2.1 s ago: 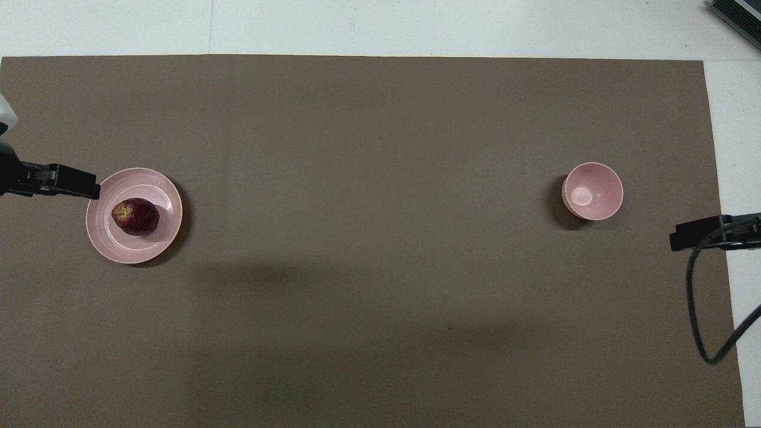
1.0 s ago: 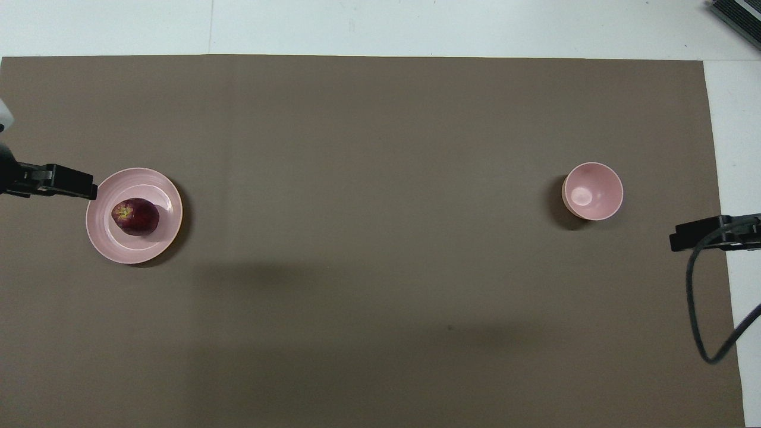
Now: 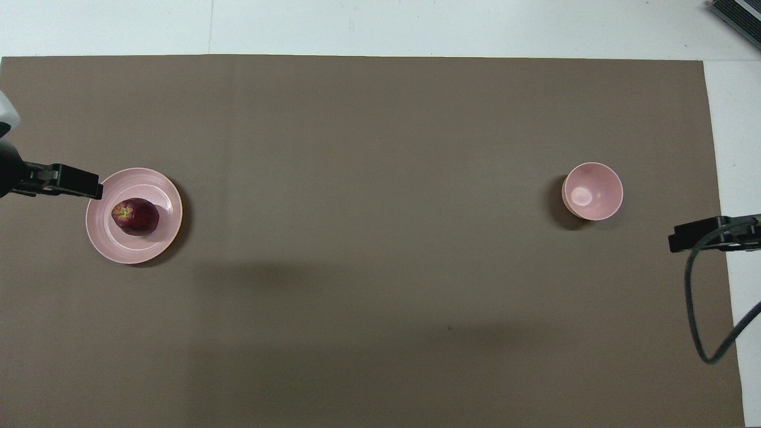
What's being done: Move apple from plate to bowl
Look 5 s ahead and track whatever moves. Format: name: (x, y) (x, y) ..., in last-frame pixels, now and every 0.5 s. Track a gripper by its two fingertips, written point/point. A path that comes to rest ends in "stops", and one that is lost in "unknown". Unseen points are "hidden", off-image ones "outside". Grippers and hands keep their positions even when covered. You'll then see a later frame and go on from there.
dark red apple: (136, 216) (136, 216) (136, 216) (136, 216) (136, 216) (136, 216) (137, 214) (133, 196) (137, 177) (160, 180) (203, 212)
robot's left gripper: (95, 191)/(32, 188) (87, 182)/(25, 181) (94, 175)/(40, 173) (138, 197)/(93, 193) (151, 211)/(109, 205) (158, 215)/(118, 207) (156, 212)/(125, 205) (154, 196)/(122, 188) (162, 176)/(128, 165) (185, 179)/(150, 163) (225, 215)/(192, 201)
robot's right gripper: (746, 243)/(676, 244) (746, 243)/(676, 244) (746, 244)/(676, 245) (745, 244)/(676, 245) (745, 244)/(676, 245) (745, 245)/(676, 245) (745, 245)/(676, 245) (748, 243)/(679, 244) (745, 239)/(678, 246) (672, 236)/(621, 242) (607, 257)/(570, 265)

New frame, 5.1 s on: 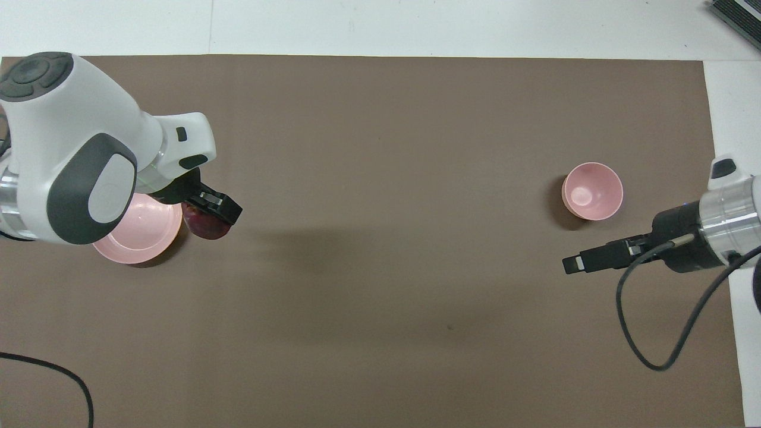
dark red apple: (208, 216) (313, 247) (386, 246) (446, 239) (504, 247) (552, 280) (574, 298) (582, 300) (586, 302) (587, 301) (600, 284)
robot's left gripper: (237, 219)/(205, 205) (336, 240)/(304, 243) (412, 230)/(381, 256) (467, 214)/(446, 261) (523, 221)/(517, 275) (571, 256)/(569, 314) (589, 266)/(591, 326) (599, 273)/(603, 333) (599, 270)/(604, 330) (598, 272)/(604, 332) (572, 235)/(585, 309)
robot's right gripper: (602, 259)/(566, 267) (567, 275)/(542, 280) (560, 277)/(551, 277) (573, 283)/(577, 281) (574, 282)/(579, 280) (576, 279)/(580, 276) (577, 285)/(581, 282) (591, 296)/(594, 296) (590, 302)/(592, 302) (588, 304)/(589, 304) (609, 294)/(595, 293)

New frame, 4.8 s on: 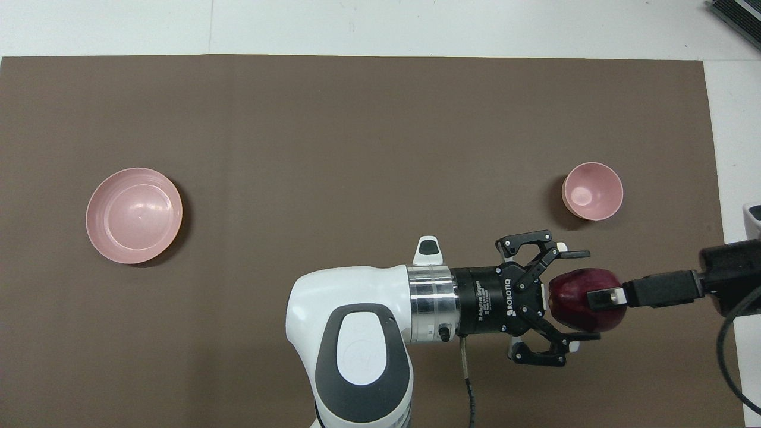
dark red apple: (587, 300) (614, 267) (634, 236) (638, 194) (635, 174) (615, 177) (601, 181) (593, 185) stops
robot's left gripper: (589, 257)/(599, 330) (546, 214)/(555, 285) (505, 200)/(496, 266) (438, 218)/(408, 269) (359, 232)/(316, 262) (295, 224)/(244, 231) (249, 195)/(194, 189) (181, 173)/(125, 177) (181, 172)/(125, 177) (147, 170)/(91, 174) (119, 170)/(57, 168)
robot's right gripper: (594, 302)/(587, 302) (631, 270)/(608, 268) (661, 237)/(624, 239) (666, 191)/(624, 200) (665, 168)/(623, 182) (641, 169)/(603, 184) (624, 173)/(588, 187) (618, 180)/(583, 193) (615, 185)/(581, 197) (621, 184)/(578, 199) (631, 177)/(585, 189)

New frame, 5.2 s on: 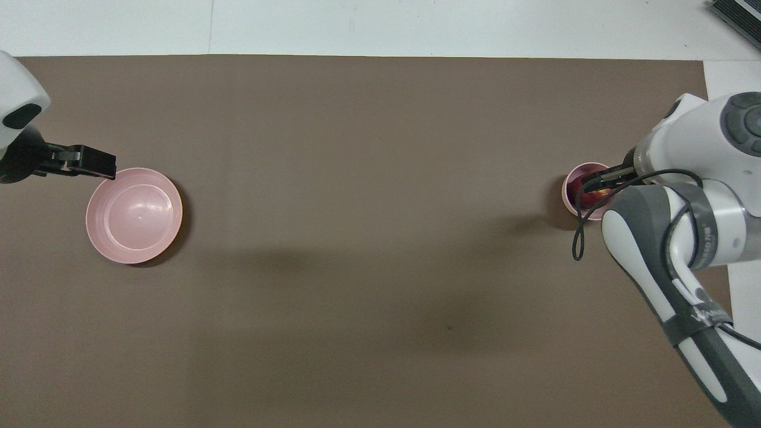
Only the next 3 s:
robot's left gripper: (107, 171)/(42, 168) (82, 190)/(11, 188) stops
robot's right gripper: (644, 174)/(594, 185) (679, 184)/(621, 193) (750, 206)/(680, 213) outside/(715, 231) outside/(709, 238) outside/(697, 244) (759, 236)/(686, 242)

